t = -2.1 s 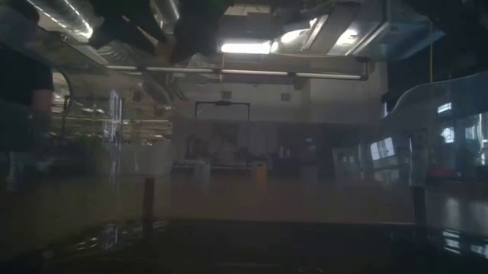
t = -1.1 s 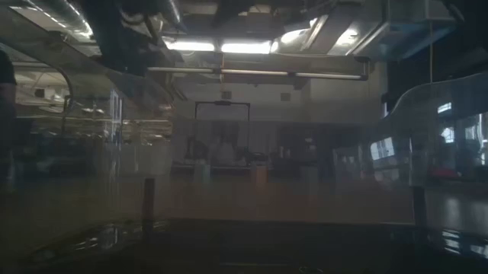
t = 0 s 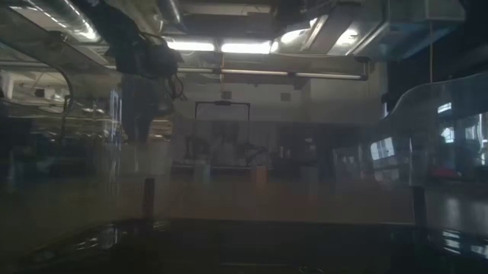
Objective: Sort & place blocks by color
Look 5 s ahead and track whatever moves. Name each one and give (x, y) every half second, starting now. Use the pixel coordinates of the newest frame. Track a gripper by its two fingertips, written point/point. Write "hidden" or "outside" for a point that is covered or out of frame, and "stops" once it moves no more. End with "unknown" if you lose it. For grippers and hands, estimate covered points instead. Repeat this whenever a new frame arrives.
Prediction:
robot's left gripper: (135, 139)/(145, 141) (136, 131)/(147, 133) (157, 93)/(163, 88) (156, 70)/(159, 60) (160, 59)/(160, 45) (159, 58)/(161, 43) stops
robot's right gripper: (276, 30)/(279, 28) (290, 21)/(294, 20) outside (370, 50)/(386, 53) (439, 130)/(455, 124) (455, 174)/(474, 169) (462, 200)/(482, 196) (413, 184)/(422, 183) (364, 139)/(373, 139) (363, 134)/(372, 134) (361, 167)/(369, 166)

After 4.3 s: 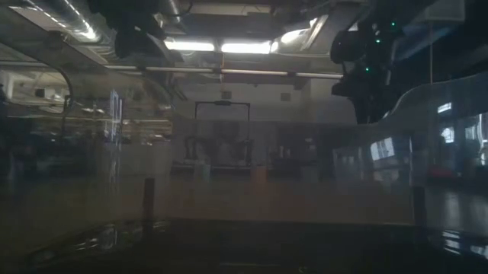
robot's left gripper: (162, 55)/(163, 41) (162, 55)/(163, 41) (162, 56)/(163, 41) (160, 58)/(162, 44) (154, 64)/(155, 51) (181, 75)/(187, 67) (232, 79)/(239, 74) (246, 122)/(255, 119) (249, 146)/(259, 145) (243, 147)/(253, 147) (198, 144)/(207, 147)
robot's right gripper: (360, 128)/(369, 128) (361, 153)/(369, 152) (359, 173)/(370, 172) (337, 150)/(353, 151) (351, 142)/(366, 141) (347, 115)/(361, 113) (347, 65)/(360, 69) (349, 51)/(362, 58) stops

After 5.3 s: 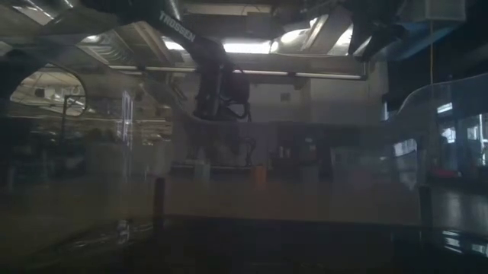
clear plastic bin: (252, 170) (258, 168) (261, 166) (264, 165) stops
robot's left gripper: (196, 153)/(205, 154) (196, 157)/(206, 158) (196, 158)/(207, 157) (197, 171)/(208, 170) (195, 170)/(201, 171) (195, 161)/(201, 161) (245, 108)/(249, 103) (272, 55)/(274, 42) (291, 40)/(291, 25) (295, 34)/(295, 19) (295, 33)/(295, 18)
robot's right gripper: (349, 52)/(362, 57) (349, 52)/(362, 58) (345, 49)/(358, 55) (345, 49)/(358, 55) (345, 49)/(358, 55) (345, 49)/(358, 55) (342, 42)/(344, 49) (327, 26)/(320, 31) (304, 25)/(292, 29) (296, 22)/(285, 26) (294, 24)/(286, 26)

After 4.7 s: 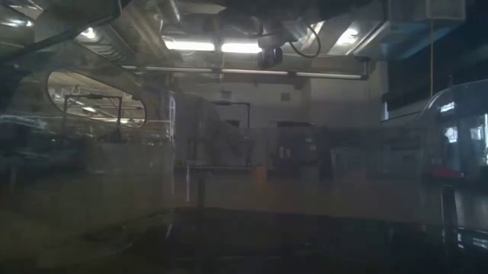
teal block: hidden hidden hidden hidden hidden (348, 22) (348, 31) (350, 46) (351, 60) (325, 142) (307, 193)
robot's left gripper: (295, 34)/(295, 19) (294, 33)/(294, 17) (290, 44)/(290, 24) (282, 55)/(282, 37) (253, 92)/(256, 82) (236, 43)/(235, 33) (216, 19)/(214, 8) (216, 19)/(214, 9) (216, 19)/(214, 9) (216, 19)/(214, 9) (212, 22)/(211, 12)
robot's right gripper: (296, 23)/(284, 26) (293, 23)/(286, 25) (290, 25)/(284, 26) (293, 31)/(287, 31) (304, 18)/(297, 23) outside/(325, 13) outside/(331, 25) (337, 1)/(320, 47) (322, 21)/(305, 68) (313, 16)/(298, 68) (286, 57)/(288, 79)

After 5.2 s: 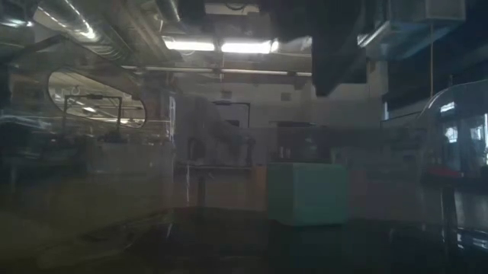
robot's right gripper: (301, 87)/(305, 97) (291, 116)/(296, 123) (304, 133)/(316, 137) (305, 137)/(317, 140) (303, 145)/(314, 148) (304, 161)/(316, 162) (300, 163)/(312, 165) (297, 160)/(309, 161) (301, 158)/(312, 158) (305, 164)/(316, 164) (300, 170)/(312, 172)

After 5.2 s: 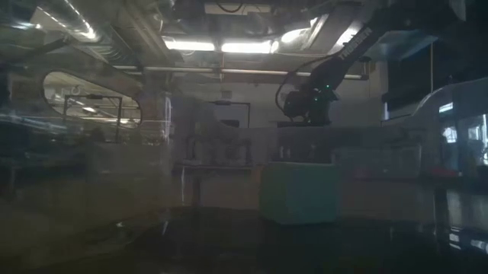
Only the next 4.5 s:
teal block: hidden hidden hidden hidden hidden (345, 11) hidden (404, 47) (423, 207) (471, 213)
robot's left gripper: (201, 30)/(204, 22) (201, 30)/(204, 22) (201, 30)/(204, 22) (208, 19)/(206, 7) (205, 13)/(201, 3) (202, 13)/(198, 4) (202, 13)/(198, 3) (201, 15)/(198, 5) (201, 15)/(198, 5) (197, 12)/(195, 2)
robot's right gripper: (300, 170)/(309, 172) (302, 167)/(310, 169) (302, 131)/(308, 133) (296, 102)/(297, 106) (298, 78)/(294, 84) (339, 20)/(328, 40) outside (421, 7)/(364, 63) (451, 117)/(375, 158) (339, 3)/(302, 59)

